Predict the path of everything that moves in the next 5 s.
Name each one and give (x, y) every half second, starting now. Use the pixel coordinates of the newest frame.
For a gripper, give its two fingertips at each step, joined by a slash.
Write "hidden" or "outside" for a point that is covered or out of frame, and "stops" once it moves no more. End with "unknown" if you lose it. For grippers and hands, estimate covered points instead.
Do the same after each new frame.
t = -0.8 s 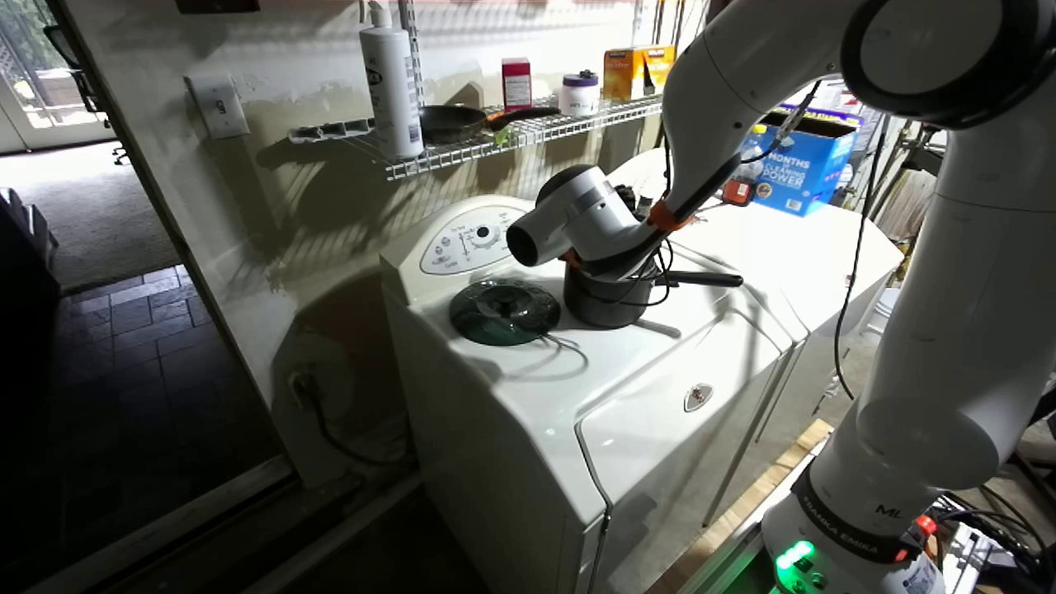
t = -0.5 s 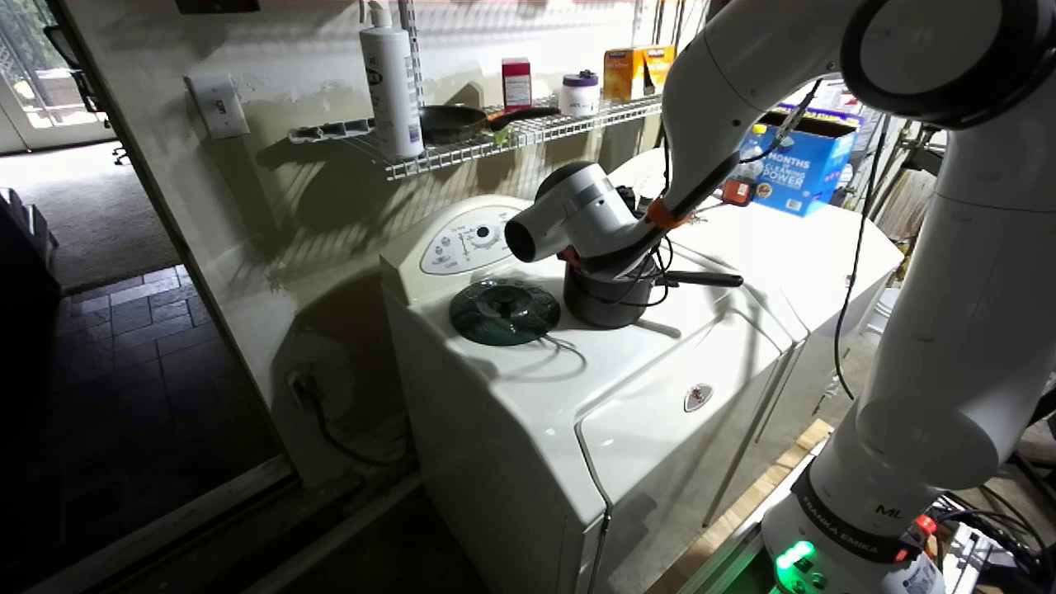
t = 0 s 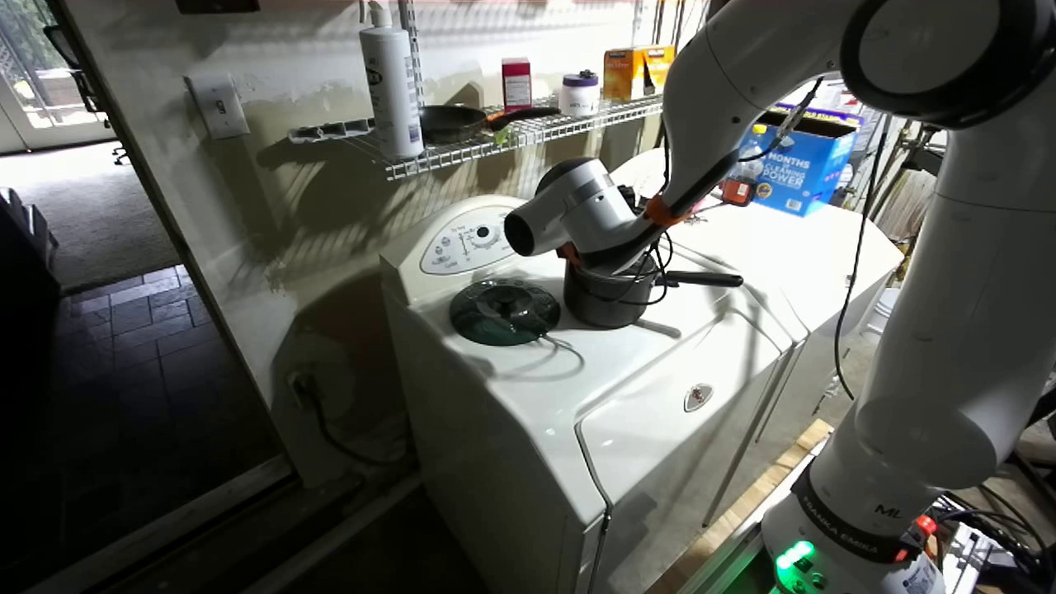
gripper: (627, 189)/(618, 189) (627, 188)/(619, 188) (628, 188)/(619, 188) (628, 189)/(619, 189) (629, 193)/(621, 193) (630, 193)/(621, 193) (636, 194)/(618, 195) (643, 194)/(607, 196) (646, 189)/(609, 191) (654, 171)/(615, 177) (671, 156)/(628, 164)

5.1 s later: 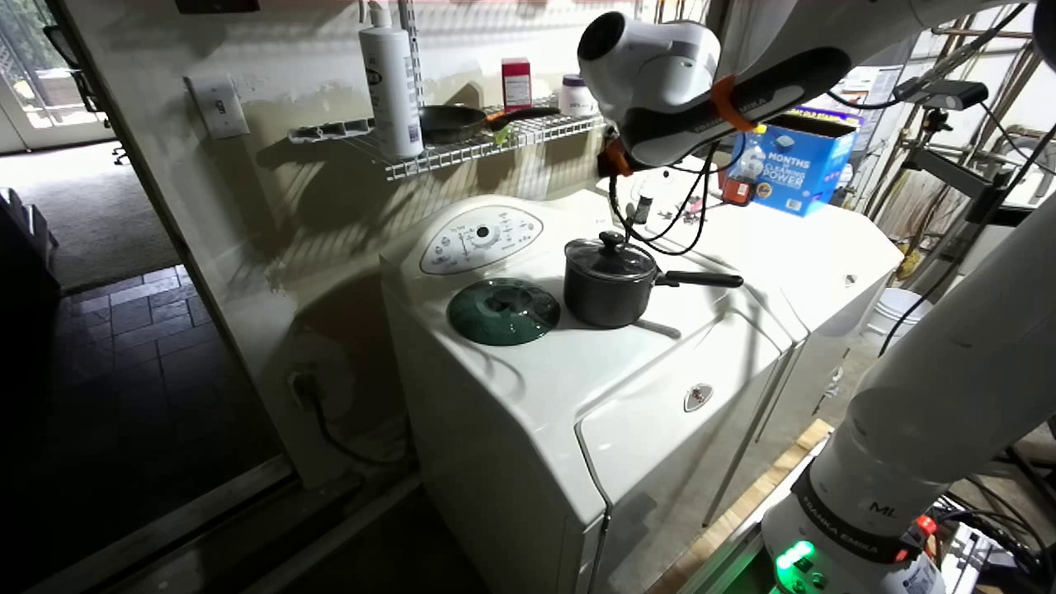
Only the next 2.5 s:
gripper: (675, 156)/(631, 164) (692, 156)/(646, 164) (701, 157)/(653, 165) stops

